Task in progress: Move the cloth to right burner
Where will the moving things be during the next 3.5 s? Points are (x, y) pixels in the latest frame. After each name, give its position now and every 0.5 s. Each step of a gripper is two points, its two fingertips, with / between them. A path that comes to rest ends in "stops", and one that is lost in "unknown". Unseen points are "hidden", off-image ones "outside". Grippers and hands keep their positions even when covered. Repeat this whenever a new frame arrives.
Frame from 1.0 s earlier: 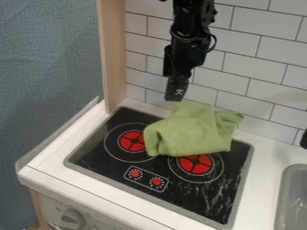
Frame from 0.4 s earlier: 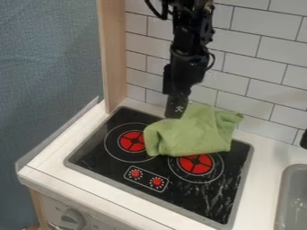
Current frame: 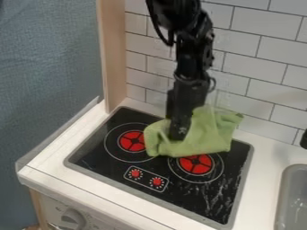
green cloth: (193, 131) (193, 133) (193, 135) (194, 147) (196, 159) (197, 172) (196, 188) (194, 190)
black robot gripper: (173, 137)/(179, 140) (174, 144)/(180, 146) (175, 150)/(180, 152) (174, 165)/(181, 167) (174, 180)/(181, 183) (173, 196)/(180, 199) (168, 215)/(175, 218) (169, 211)/(176, 214)

